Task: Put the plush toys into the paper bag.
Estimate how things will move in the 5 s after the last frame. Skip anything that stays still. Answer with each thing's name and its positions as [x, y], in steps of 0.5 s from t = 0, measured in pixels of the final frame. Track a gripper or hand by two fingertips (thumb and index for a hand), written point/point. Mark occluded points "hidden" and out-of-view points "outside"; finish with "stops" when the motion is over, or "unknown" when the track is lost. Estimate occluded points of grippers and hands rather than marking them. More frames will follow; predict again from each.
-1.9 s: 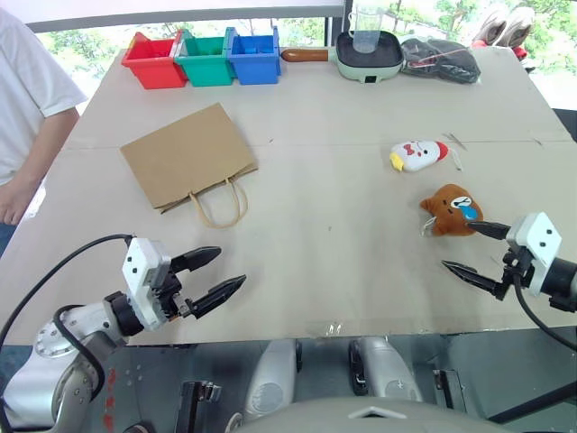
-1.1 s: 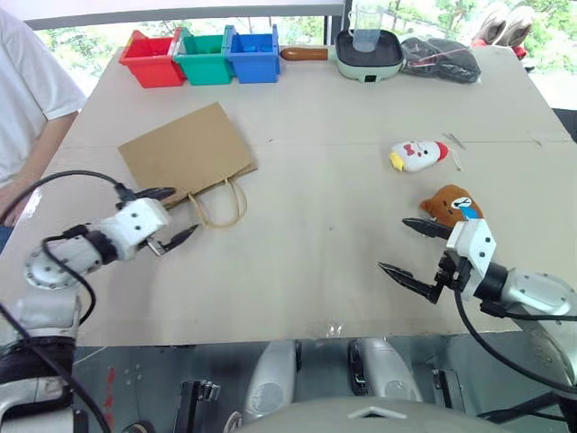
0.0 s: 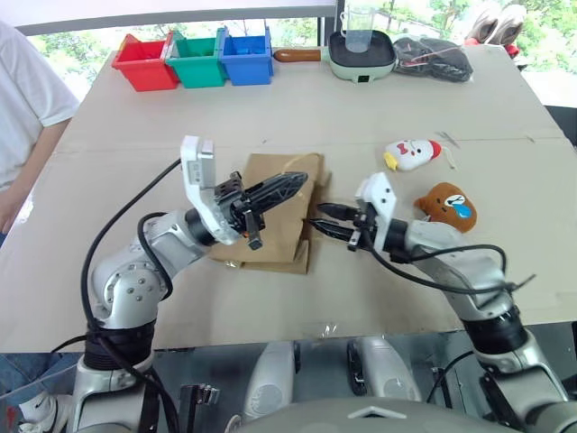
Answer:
brown paper bag: [270, 213] [274, 208] [277, 200] [282, 202] [281, 202] [268, 205] [262, 206] [264, 214] [265, 222] [269, 228] [273, 235]
brown bear plush: [453, 210] [453, 210] [453, 210] [453, 210] [420, 180] [336, 185] [286, 201] [283, 206] [280, 212] hidden hidden
white plush with red and yellow trim: [418, 155] [418, 155] [418, 155] [418, 155] [418, 155] [418, 155] [418, 155] [416, 153] [415, 152] [375, 177] [324, 208]
left gripper: [306, 174]/[308, 178] [279, 152]/[281, 156] [280, 151]/[282, 156] [296, 149]/[298, 153] [304, 150]/[305, 154] [312, 154]/[313, 157] [302, 151]/[304, 155] [281, 148]/[283, 152] [260, 145]/[262, 149] [272, 142]/[275, 146] [287, 139]/[290, 143]
right gripper: [316, 207]/[307, 220] [284, 228]/[280, 235] [319, 201]/[303, 231] [427, 199]/[406, 215] [425, 174]/[413, 188] [337, 179]/[335, 196] [302, 184]/[303, 205] [355, 162]/[349, 181] [408, 141]/[396, 157] [364, 166]/[360, 188] [309, 196]/[314, 228]
human hand: [12, 220]/[5, 233] [14, 219]/[7, 230] [15, 218]/[8, 229] [20, 215]/[13, 226] [16, 218]/[9, 230] [11, 222]/[4, 234] [14, 217]/[7, 229] [16, 214]/[8, 226] [18, 210]/[9, 224] outside outside

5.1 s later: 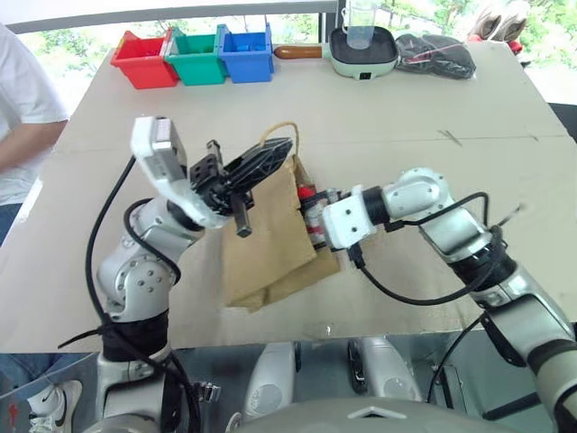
brown paper bag: [274, 236] [272, 230] [266, 242] [267, 243] [264, 245] [253, 245] [277, 214] [316, 182] [331, 184] [334, 183] [337, 166]
brown bear plush: hidden [281, 225] [286, 246] [287, 249] [283, 251] [272, 249] [290, 219] [337, 190] [349, 196] [351, 194] hidden
white plush with red and yellow trim: [314, 215] [366, 203] [305, 233] [317, 233] [318, 232] [304, 230] [315, 186] [323, 162] [333, 166] [335, 165] [334, 147]
left gripper: [290, 138]/[293, 143] [255, 143]/[258, 147] [278, 152]/[280, 157] [269, 159]/[272, 164] [261, 162]/[264, 167] [253, 161]/[256, 165] [218, 106]/[223, 110] [242, 111]/[245, 115] [257, 114]/[263, 122] [258, 201]/[273, 226] [277, 185]/[292, 202]
right gripper: [298, 202]/[305, 235] [355, 180]/[349, 219] [287, 211]/[298, 262] [345, 199]/[340, 243] [390, 224]/[374, 248] [356, 243]/[349, 252] [363, 161]/[361, 166] [381, 112]/[380, 117] [403, 149]/[391, 167] [391, 214]/[389, 221] [364, 212]/[362, 219]

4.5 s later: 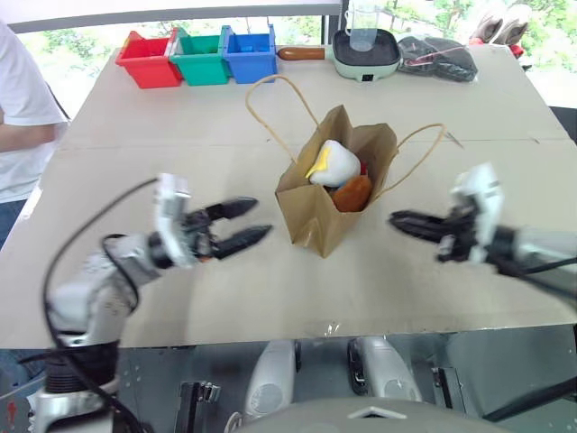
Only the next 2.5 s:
brown paper bag: [334, 183] [337, 166] [340, 149] [352, 170] [349, 185] [352, 187]
white plush with red and yellow trim: [335, 165] [334, 147] [332, 130] [361, 145] [362, 171] [365, 173]
left gripper: [258, 201]/[273, 226] [277, 185]/[292, 202] [297, 169]/[311, 178] [294, 170]/[308, 177] [299, 170]/[305, 190] [230, 216]/[249, 244]
right gripper: [391, 214]/[389, 221] [364, 212]/[362, 219] [337, 211]/[335, 216] [426, 200]/[399, 235] [463, 198]/[428, 239] [481, 212]/[455, 254]

